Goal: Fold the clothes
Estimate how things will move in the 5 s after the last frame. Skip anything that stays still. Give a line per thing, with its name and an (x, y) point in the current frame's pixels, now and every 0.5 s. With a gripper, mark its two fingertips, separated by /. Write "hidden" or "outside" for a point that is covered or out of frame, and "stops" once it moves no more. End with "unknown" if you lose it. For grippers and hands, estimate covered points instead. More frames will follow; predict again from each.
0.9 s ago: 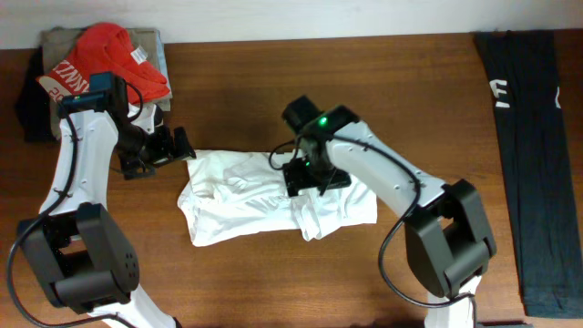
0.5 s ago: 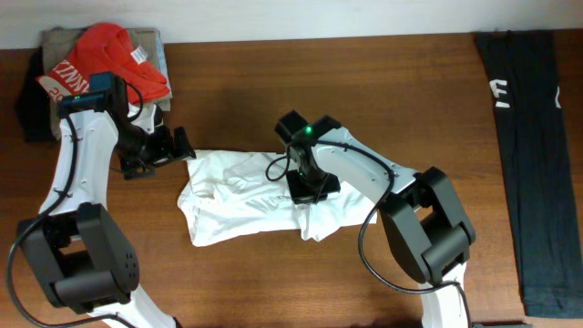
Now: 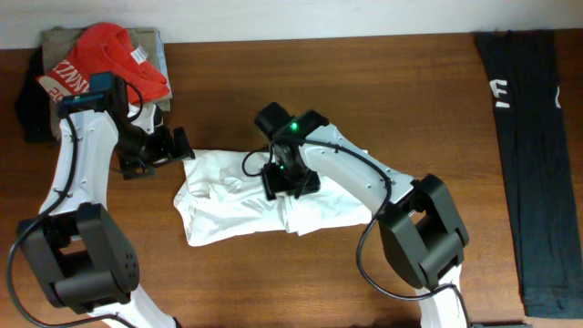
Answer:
white shirt: (274, 193) (274, 193) (275, 193) (277, 193) (243, 190) (242, 190) (264, 198) (280, 197) (285, 196) (285, 191) (268, 155)
robot's left gripper: (156, 170)/(194, 155) (163, 189)/(198, 175) (174, 212)/(203, 193) (195, 203)/(220, 186) (155, 186)/(155, 185) (234, 159)/(234, 159) (292, 198)/(328, 200) (291, 177)/(320, 181) (234, 122)/(276, 124) (253, 172)/(273, 162) (245, 137)/(246, 137)
robot's right gripper: (270, 197)/(297, 192) (408, 104)/(451, 118) (435, 109)/(477, 128) stops

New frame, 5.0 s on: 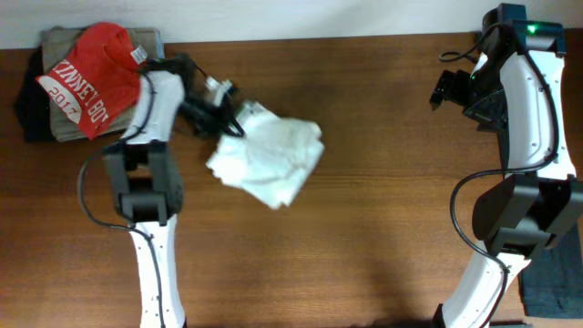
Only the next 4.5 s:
white shirt: (268, 155) (164, 84) (112, 64) (105, 70) stops
robot's left gripper: (245, 137)/(246, 137) (131, 40)/(132, 40) (47, 82)/(81, 64) (42, 70)/(71, 38) (42, 96)/(74, 61) (41, 97)/(73, 61) (41, 97)/(73, 61) (64, 116)/(95, 80) (142, 187)/(190, 184) (141, 212)/(187, 206)
robot's right gripper: (434, 109)/(477, 128) (434, 109)/(477, 128) (434, 109)/(477, 128) (432, 104)/(472, 131) (460, 156)/(519, 173) (439, 185)/(485, 189) (426, 194)/(466, 201) stops

